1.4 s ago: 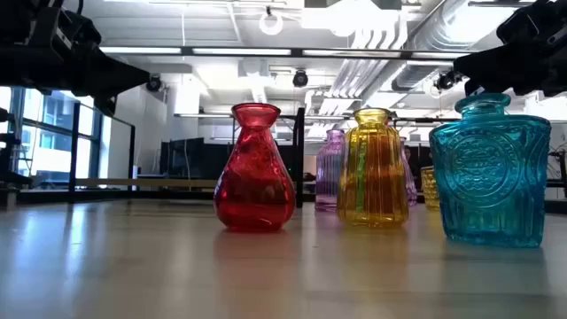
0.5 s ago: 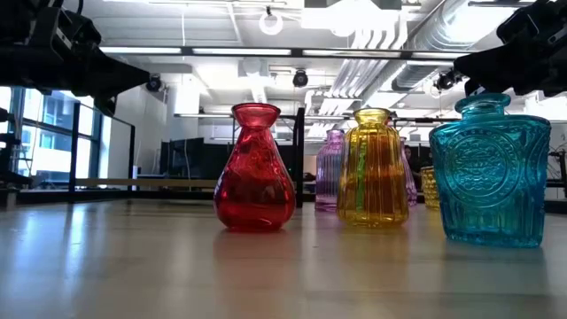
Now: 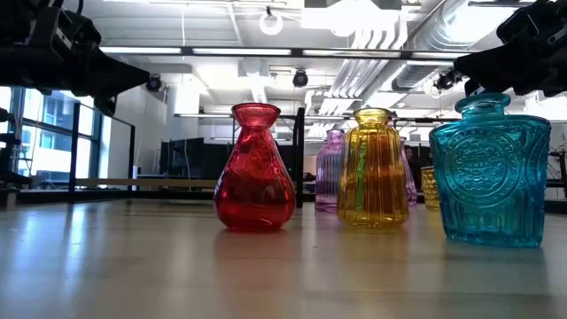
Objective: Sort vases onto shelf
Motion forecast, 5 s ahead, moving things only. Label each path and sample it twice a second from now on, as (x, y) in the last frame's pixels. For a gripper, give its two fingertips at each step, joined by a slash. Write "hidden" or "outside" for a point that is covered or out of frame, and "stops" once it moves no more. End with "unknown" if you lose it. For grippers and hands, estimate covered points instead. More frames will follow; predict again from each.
robot's left gripper: (149, 78)/(149, 77) (149, 78)/(149, 78) (149, 78)/(149, 77) (149, 78)/(149, 78) (149, 78)/(149, 77) (149, 78)/(149, 77) (149, 78)/(149, 77) (149, 78)/(149, 77) (152, 80)/(152, 80) (154, 66)/(155, 66) (166, 20)/(166, 20)
robot's right gripper: (457, 64)/(457, 64) (457, 64)/(457, 64) (456, 64)/(456, 64) (457, 64)/(457, 64) (457, 64)/(457, 64) (456, 50)/(456, 50) outside outside outside (314, 43)/(314, 43) (329, 75)/(329, 75)

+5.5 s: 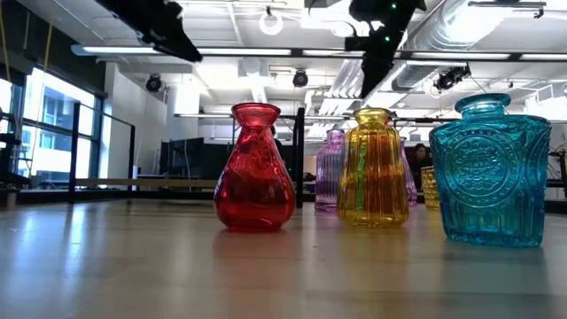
robot's right gripper: (361, 99)/(361, 99) (367, 103)/(367, 102) (368, 105)/(370, 103) (383, 115)/(387, 111) (386, 126)/(392, 126) (386, 126)/(395, 127) (386, 124)/(396, 126) (385, 134)/(395, 136) (388, 141)/(399, 142) (388, 147)/(398, 148) (387, 152)/(395, 151)

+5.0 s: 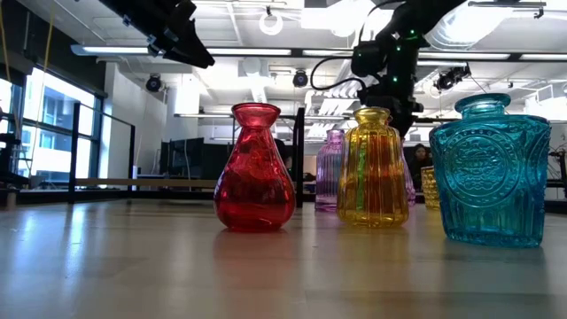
pink tapered glass vase: (400, 175) (398, 175) (386, 160) (358, 103) (311, 55) (264, 80) (268, 136) (265, 146) (265, 159) (266, 165) (268, 166)
robot's left gripper: (209, 67)/(214, 64) (209, 67)/(214, 64) (209, 67)/(214, 64) (205, 72)/(211, 69) (195, 72)/(200, 70) (169, 49)/(174, 45) (164, 52)/(169, 47) stops
robot's right gripper: (387, 152)/(395, 151) (394, 152)/(394, 152) (386, 131)/(387, 131) (367, 74)/(367, 74) (333, 20)/(333, 20) (283, 53)/(283, 53) (280, 96)/(280, 96) (279, 104)/(279, 104) (274, 120)/(274, 120) stops

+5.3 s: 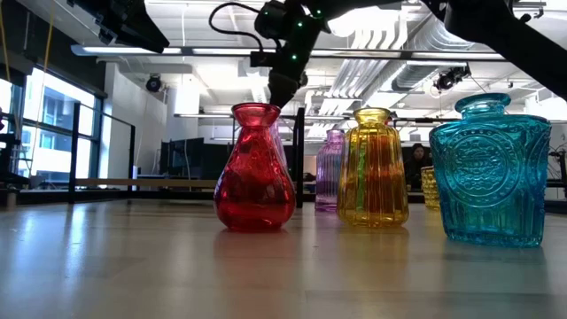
robot's left gripper: (164, 51)/(169, 47) (163, 54)/(167, 49) (160, 57)/(165, 53) (160, 59)/(165, 54) (160, 59)/(165, 54) (160, 59)/(165, 54) (160, 59)/(165, 54) (160, 59)/(165, 54) (159, 60)/(163, 56) stops
robot's right gripper: (268, 118)/(269, 117) (268, 115)/(268, 113) (269, 91)/(270, 90) (273, 88)/(273, 88) (273, 98)/(273, 98) (264, 111)/(264, 111) (269, 114)/(269, 114) (267, 111)/(267, 111) (262, 130)/(262, 130) (263, 144)/(263, 144) (268, 146)/(268, 146)

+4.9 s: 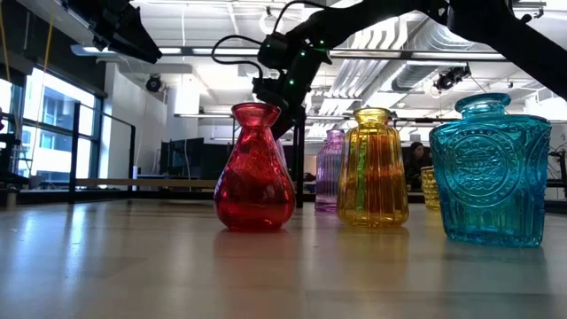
robot's left gripper: (157, 62)/(162, 58) (157, 62)/(161, 58) (157, 62)/(161, 58) (156, 64)/(160, 59) (156, 64)/(159, 59) (156, 64)/(159, 59) (156, 64)/(159, 59) (156, 64)/(159, 59) (156, 64)/(160, 59) (160, 68)/(164, 64) (175, 82)/(179, 79)
robot's right gripper: (267, 146)/(267, 146) (267, 146)/(267, 146) (240, 130)/(240, 130) (244, 130)/(244, 130) (256, 137)/(256, 137) (249, 135)/(249, 135) (267, 144)/(267, 144) (269, 145)/(269, 145) (250, 102)/(250, 102) (330, 59)/(330, 59) (365, 116)/(367, 115)

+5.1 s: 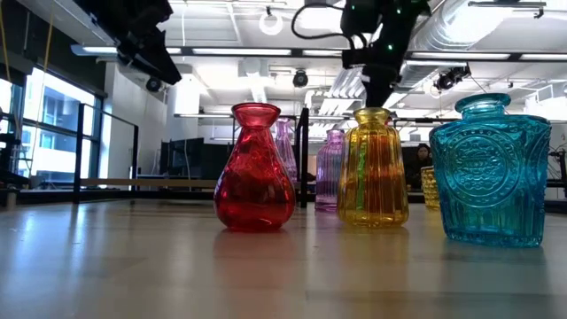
teal glass vase: hidden hidden hidden hidden hidden hidden (333, 77) (264, 75) (253, 93) (255, 117) (257, 141)
robot's left gripper: (176, 84)/(180, 81) (185, 87)/(191, 84) (185, 87)/(191, 85) (185, 87)/(191, 85) (185, 87)/(190, 86) (185, 88)/(190, 86) (186, 87)/(190, 86) (185, 84)/(189, 83) (171, 71)/(176, 68) stops
robot's right gripper: (366, 122)/(368, 121) (353, 125)/(353, 126) (351, 123)/(352, 126) (351, 149)/(352, 151) (355, 154)/(356, 154) (363, 128)/(363, 128) (336, 32)/(336, 32) (274, 27)/(274, 27) (250, 104)/(250, 104) (252, 116)/(252, 116) (260, 121)/(260, 121)

